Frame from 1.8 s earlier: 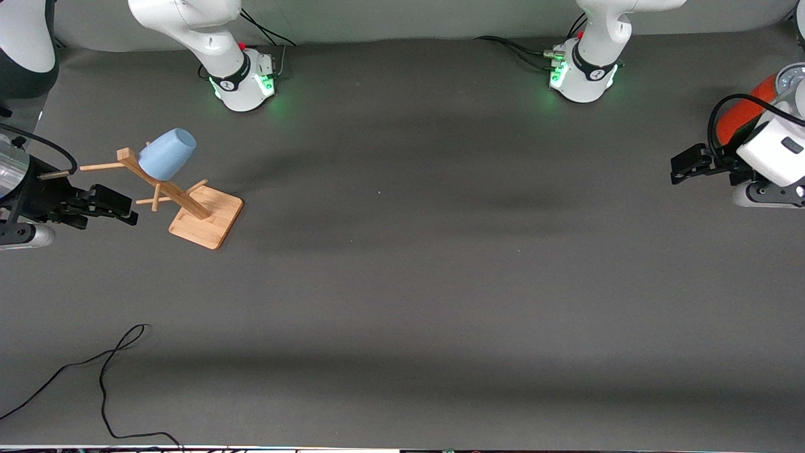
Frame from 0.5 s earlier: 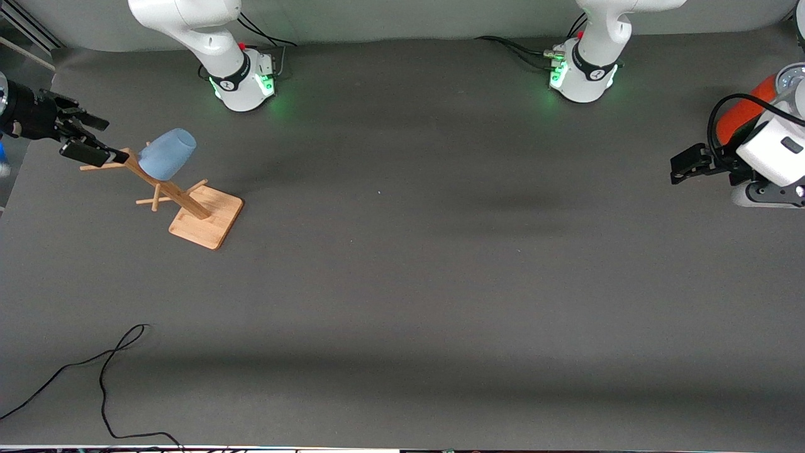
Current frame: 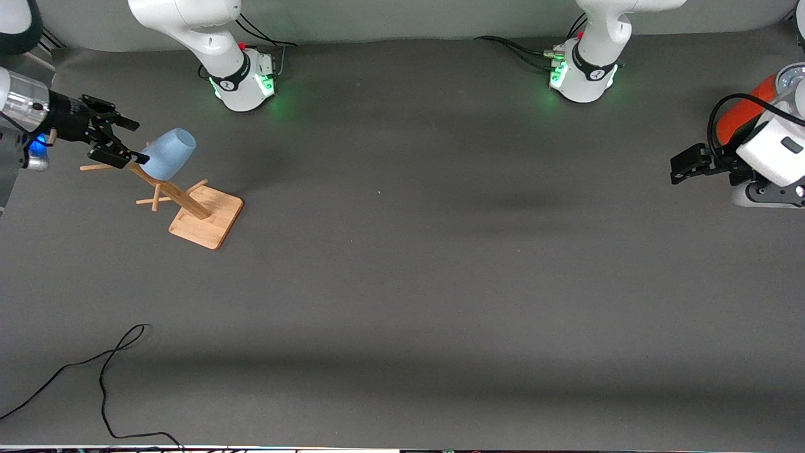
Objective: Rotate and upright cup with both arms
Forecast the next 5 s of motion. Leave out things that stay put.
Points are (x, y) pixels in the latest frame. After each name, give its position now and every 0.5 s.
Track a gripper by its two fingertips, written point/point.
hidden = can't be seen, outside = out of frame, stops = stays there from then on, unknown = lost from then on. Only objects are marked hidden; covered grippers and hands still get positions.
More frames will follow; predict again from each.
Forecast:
light blue cup: (167, 154) (171, 153) (180, 151) (251, 142) (321, 134) (357, 156) (394, 178) (413, 194) stops
robot's left gripper: (675, 179)/(730, 181) (675, 179)/(730, 181) (675, 179)/(730, 181) (675, 179)/(730, 181) (674, 179)/(729, 181) (674, 180)/(729, 181) (674, 180)/(729, 182) (674, 180)/(729, 182) (674, 180)/(729, 182) (671, 180)/(726, 181) (585, 166)/(636, 158)
robot's right gripper: (139, 129)/(149, 160) (166, 140)/(172, 170) (175, 144)/(179, 169) (215, 126)/(218, 153) (326, 128)/(331, 154) (374, 164)/(379, 188) (403, 177)/(408, 200) (403, 183)/(409, 210) (397, 164)/(409, 194) (309, 185)/(331, 216) (161, 190)/(193, 211)

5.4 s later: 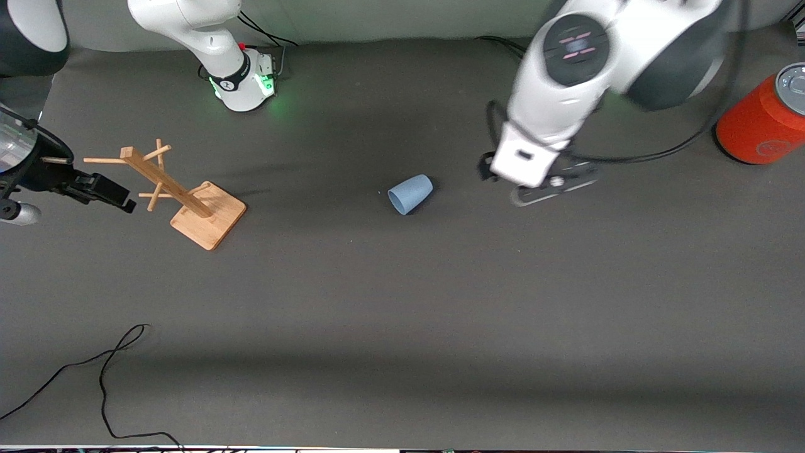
light blue cup: (410, 194) hidden hidden (409, 193) (410, 191) (410, 190) (407, 195) (408, 197) (418, 196) (428, 195) (431, 201)
robot's left gripper: (493, 177)/(538, 161) (415, 201)/(449, 178) (393, 202)/(422, 182) (395, 206)/(420, 187) (398, 199)/(422, 179) (409, 188)/(419, 179) (413, 182)/(415, 180) (416, 190)/(419, 187) (429, 178)/(432, 176) (439, 187)/(442, 185) (440, 203)/(443, 202)
robot's right gripper: (91, 201)/(131, 209) (93, 217)/(137, 221) (90, 227)/(135, 231) (95, 228)/(141, 231) (96, 227)/(142, 230) (97, 227)/(143, 230) (99, 228)/(144, 231) (99, 229)/(145, 231) (111, 231)/(157, 232) stops

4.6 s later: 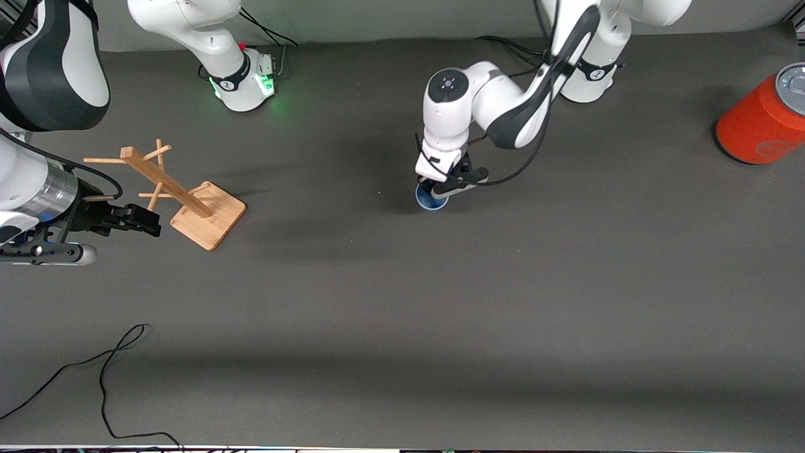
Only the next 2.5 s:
robot's left gripper: (441, 192)/(444, 191) (439, 203)/(442, 202) (431, 206)/(449, 199) (428, 190)/(462, 179) (500, 141)/(545, 130) (593, 154)/(643, 149)

